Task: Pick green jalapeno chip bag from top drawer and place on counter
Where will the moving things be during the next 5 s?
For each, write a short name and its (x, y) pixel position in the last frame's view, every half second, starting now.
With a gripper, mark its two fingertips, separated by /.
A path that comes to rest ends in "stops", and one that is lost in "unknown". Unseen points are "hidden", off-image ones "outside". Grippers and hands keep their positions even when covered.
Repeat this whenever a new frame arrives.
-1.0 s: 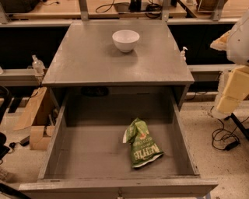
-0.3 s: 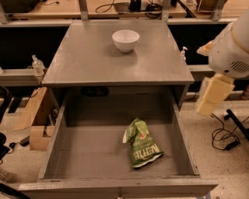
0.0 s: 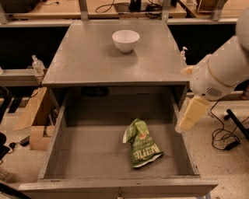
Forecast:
green jalapeno chip bag: (142, 144) (142, 144) (142, 144) (142, 144) (142, 144) (138, 146) (136, 137) (135, 123) (134, 108) (141, 90) (144, 77)
robot gripper: (180, 130)/(181, 71) (158, 143)/(162, 92) (146, 145)/(153, 97) (139, 147)/(148, 102) (133, 154)/(144, 114) (128, 155)/(139, 127) (126, 145)/(136, 123) (126, 130)/(135, 111) (126, 115)/(134, 99) (132, 96)/(141, 80) (136, 83)/(145, 67)

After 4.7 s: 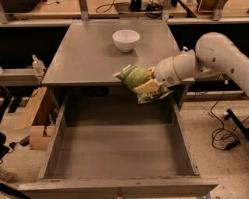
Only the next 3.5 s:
green jalapeno chip bag: (143, 84) (145, 74) (147, 64) (144, 55) (131, 48) (118, 40) (112, 35) (110, 32)
robot gripper: (134, 90)/(144, 74) (136, 80)/(146, 64) (139, 71)/(149, 55) (136, 62)/(146, 46) (123, 54)/(133, 39) (110, 45)/(119, 33) (104, 40)/(113, 28) (102, 37)/(111, 25)

